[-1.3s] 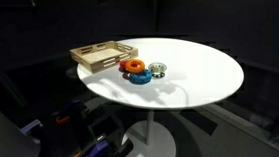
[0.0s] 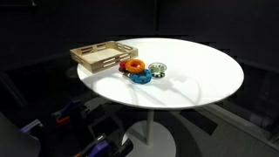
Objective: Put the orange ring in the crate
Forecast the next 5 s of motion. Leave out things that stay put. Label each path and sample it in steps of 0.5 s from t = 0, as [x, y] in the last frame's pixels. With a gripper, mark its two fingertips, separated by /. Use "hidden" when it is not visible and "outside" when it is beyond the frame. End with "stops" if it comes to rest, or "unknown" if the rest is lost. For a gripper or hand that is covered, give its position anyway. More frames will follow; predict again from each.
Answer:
orange ring: [135, 66] [135, 66] [135, 66] [135, 66] [135, 66] [135, 66] [135, 66] [132, 61] [127, 55] [119, 48] [109, 51]
gripper: outside outside/[126, 2] [143, 11]/[126, 12] [141, 27]/[126, 25] [137, 50]/[124, 45] [138, 61]/[126, 55] [137, 67]/[126, 61] [132, 64]/[129, 62] [124, 53]/[122, 51] [116, 46]/[115, 44] [110, 44]/[109, 42]

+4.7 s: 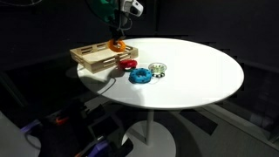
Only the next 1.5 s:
orange ring: [117, 46] [105, 53] [100, 56] [100, 56]
gripper: [115, 45]/[113, 43] [109, 45]/[106, 41] [113, 50]/[106, 41] [126, 49]/[118, 42]

